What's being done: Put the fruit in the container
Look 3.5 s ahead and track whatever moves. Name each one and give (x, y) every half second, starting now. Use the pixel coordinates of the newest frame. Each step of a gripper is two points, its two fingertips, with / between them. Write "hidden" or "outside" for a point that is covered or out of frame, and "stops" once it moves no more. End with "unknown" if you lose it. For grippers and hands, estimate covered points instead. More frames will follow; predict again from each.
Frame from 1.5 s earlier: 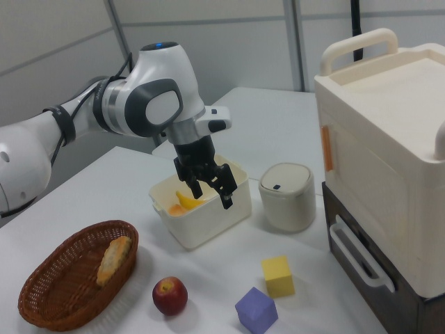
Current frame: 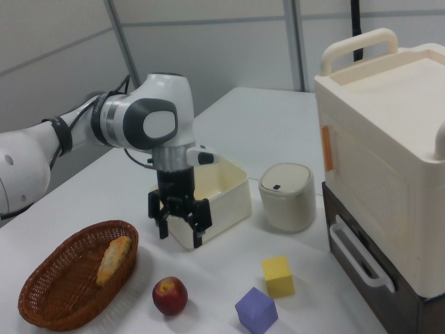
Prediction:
red apple: (170, 296) (170, 296) (170, 296) (171, 290) (180, 264) (189, 237) hidden hidden
gripper: (198, 246)/(167, 238) (188, 271)/(156, 263) (180, 294)/(148, 287) (180, 299)/(149, 293) (188, 290)/(163, 286) (197, 245)/(173, 241) (199, 194)/(182, 183) (187, 184)/(171, 169)

